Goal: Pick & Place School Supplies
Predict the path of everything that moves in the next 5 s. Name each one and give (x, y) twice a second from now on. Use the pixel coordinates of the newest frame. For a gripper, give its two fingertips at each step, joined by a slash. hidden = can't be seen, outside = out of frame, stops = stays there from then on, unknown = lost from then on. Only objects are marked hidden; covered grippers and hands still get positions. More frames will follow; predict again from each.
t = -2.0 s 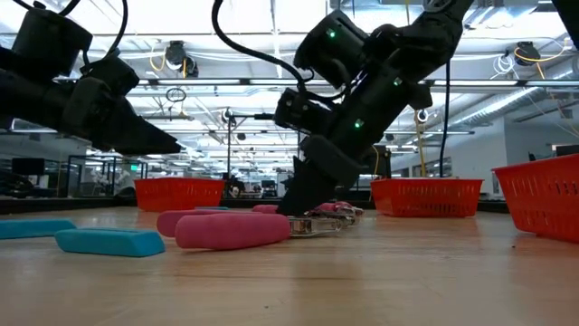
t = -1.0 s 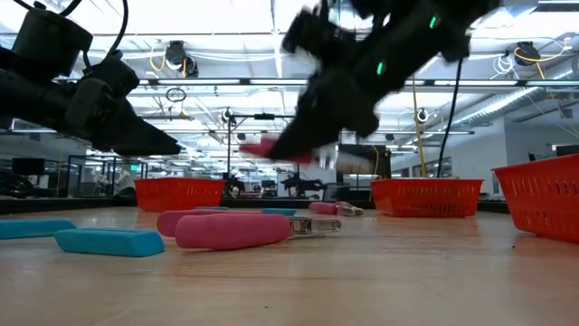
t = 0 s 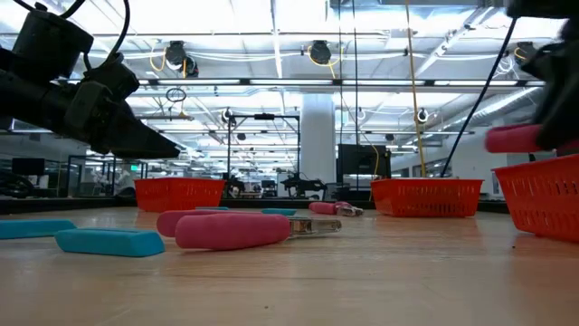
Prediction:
pink-handled hole punch: (244, 229) (244, 229) (244, 229) (244, 229) (244, 229) (244, 229) (244, 229) (244, 229) (244, 229) (251, 228) (262, 227)
robot's right gripper: (525, 157)/(521, 156) outside (570, 208)/(552, 203) (547, 199)/(521, 190) (429, 70)/(409, 85) (290, 150)/(279, 153) (237, 200)/(230, 191) (232, 197)/(226, 198) (216, 227)/(216, 222) (215, 242)/(216, 235) (207, 251)/(207, 249)

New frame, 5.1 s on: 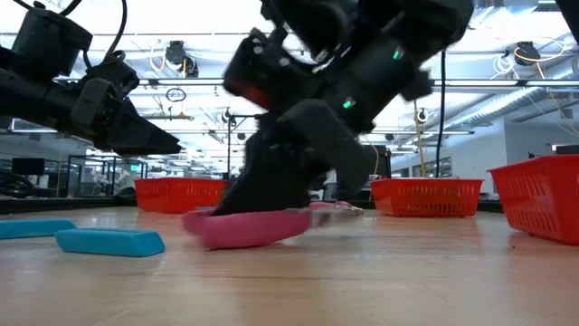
pink-handled hole punch: (264, 226) (312, 81) (469, 100) hidden hidden hidden hidden hidden hidden hidden hidden
robot's left gripper: (181, 149)/(179, 142) (181, 149)/(179, 142) (181, 149)/(179, 143) (181, 150)/(178, 143) (181, 150)/(178, 144) (181, 150)/(178, 143) (213, 143)/(213, 139) (263, 178)/(263, 181) (279, 207)/(278, 216) (274, 216)/(273, 221) (273, 219)/(272, 220)
robot's right gripper: (208, 233)/(209, 231) (265, 90)/(265, 89) (411, 117)/(410, 116) (496, 134)/(493, 134) (545, 192)/(541, 191) (554, 196)/(529, 191) (472, 114)/(455, 116) (464, 97)/(444, 97) (469, 104)/(447, 101) stops

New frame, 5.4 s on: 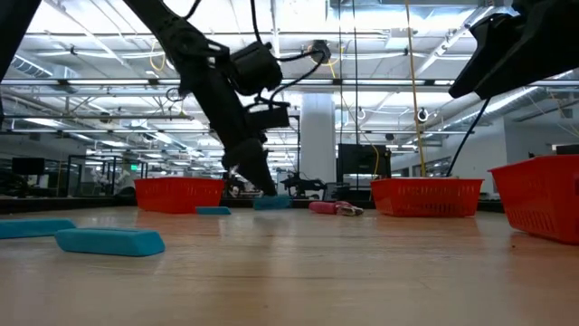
teal eraser: (271, 202) (268, 208) (268, 208) (268, 208) (268, 208) (268, 208) (266, 188) (239, 155) (192, 177) hidden hidden
robot's left gripper: (275, 194)/(275, 194) (231, 173)/(231, 173) (250, 165)/(250, 165) (254, 167)/(255, 167) (270, 196)/(271, 200) (267, 212)/(268, 216) (268, 206)/(268, 206) (240, 160)/(240, 160) (193, 182)/(194, 182) (187, 183)/(192, 186) (219, 165)/(222, 166)
robot's right gripper: (468, 105)/(449, 103) (475, 116)/(454, 114) (474, 116)/(453, 113) (474, 116)/(453, 113) (478, 117)/(456, 115) stops

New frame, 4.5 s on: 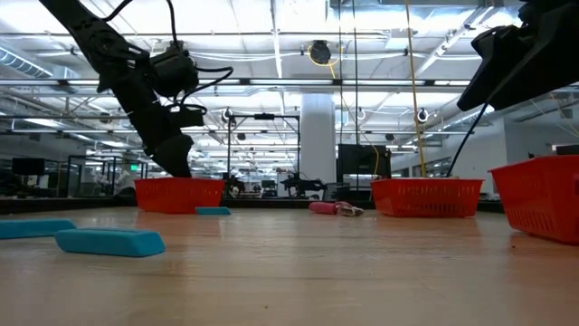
teal eraser: (213, 211) (213, 211) (213, 211) (213, 211) (213, 211) (213, 211) (213, 211) (215, 202) (226, 166) hidden hidden
robot's left gripper: (187, 183)/(192, 186) (219, 165)/(222, 166) (217, 186)/(218, 188) (215, 203)/(216, 207) (214, 203)/(216, 207) (213, 215)/(216, 219) (212, 220)/(212, 222) (226, 205)/(226, 207) (228, 162)/(229, 163) (195, 172)/(196, 173) (199, 175)/(199, 175)

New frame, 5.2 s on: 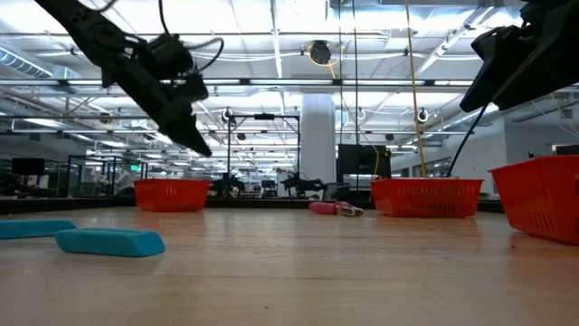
teal eraser: (34, 228) (34, 228) (34, 228) (33, 229) (32, 229) (29, 229) (24, 230) (23, 229) (70, 224) (102, 222) (102, 223)
robot's left gripper: (211, 157)/(211, 156) (177, 134)/(170, 124) (91, 161)/(68, 133) (63, 205)/(41, 176) (45, 242)/(16, 234) outside outside outside (88, 207)/(84, 208) (135, 196)/(135, 196) (106, 233)/(106, 233)
robot's right gripper: (486, 115)/(461, 116) (490, 116)/(464, 118) (497, 118)/(468, 121) (497, 118)/(469, 121) (499, 120)/(470, 122) (499, 120)/(470, 122) (499, 120)/(470, 122) (499, 120)/(470, 122) (498, 119)/(469, 121) (497, 119)/(468, 121) (503, 120)/(472, 122)

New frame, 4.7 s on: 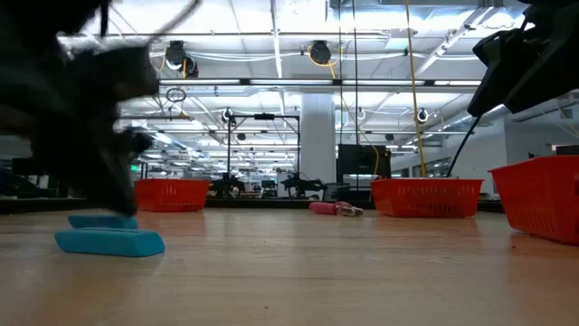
teal eraser: (102, 223) (102, 223) (103, 223) (104, 223) (108, 220) (117, 214) (126, 208) (171, 171) (192, 146) (178, 162) hidden
robot's left gripper: (130, 209)/(130, 209) (109, 205)/(109, 205) (113, 203)/(92, 201) (106, 224)/(75, 223) (104, 244)/(95, 247) (125, 229)/(120, 231) (140, 207)/(136, 206) (182, 167)/(180, 166) (202, 142)/(202, 140) (185, 160)/(186, 159) (174, 181)/(175, 180)

